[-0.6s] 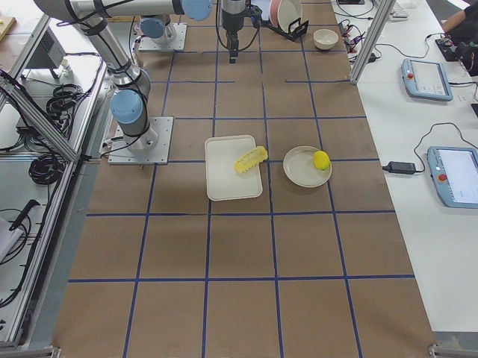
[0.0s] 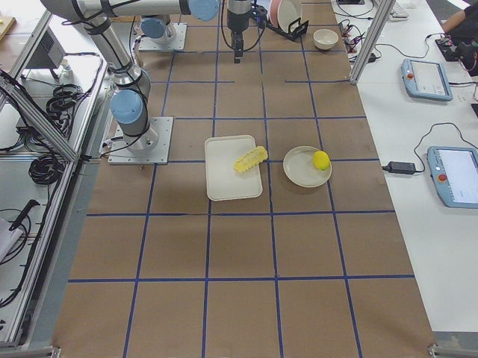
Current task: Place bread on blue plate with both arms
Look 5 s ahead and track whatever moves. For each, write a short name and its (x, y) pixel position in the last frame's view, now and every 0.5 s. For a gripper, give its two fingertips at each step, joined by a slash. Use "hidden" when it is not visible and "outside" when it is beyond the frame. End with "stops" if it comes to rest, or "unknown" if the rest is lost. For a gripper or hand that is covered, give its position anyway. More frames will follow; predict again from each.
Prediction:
yellow bread: (251, 159) (251, 159) (251, 159) (251, 159) (251, 159) (251, 159) (251, 159) (251, 159) (249, 157) (250, 115) (245, 96)
robot's left gripper: outside outside outside outside outside outside/(263, 3) (263, 2)/(263, 4) (264, 1)/(264, 2) outside outside outside
robot's right gripper: (234, 48)/(236, 63) (242, 49)/(245, 64) (243, 70)/(245, 86) (246, 106)/(249, 123) (248, 122)/(252, 138) (250, 140)/(256, 157) (253, 148)/(261, 163) (253, 153)/(260, 167) (254, 150)/(256, 154) (256, 114)/(257, 117) (247, 80)/(247, 82)

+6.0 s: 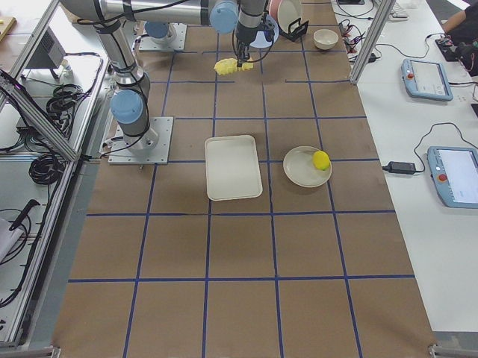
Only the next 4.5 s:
yellow bread: (233, 66) (239, 65) (247, 65) (258, 70) (267, 75) (269, 81) stops
blue plate: (261, 31) (262, 53) (262, 70) (261, 76) (261, 81) stops
robot's left gripper: (261, 19)/(261, 19) (264, 49)/(264, 49) (264, 61)/(264, 61) (266, 57)/(266, 59) (265, 31)/(266, 37) (256, 7)/(256, 16) outside outside stops
robot's right gripper: (239, 65)/(239, 67) (244, 62)/(244, 64) (253, 65)/(253, 66) (266, 70)/(267, 71) (271, 75)/(271, 76) (271, 74)/(273, 81) (274, 62)/(279, 75) (271, 55)/(274, 70) (250, 57)/(251, 73) (246, 62)/(247, 78)

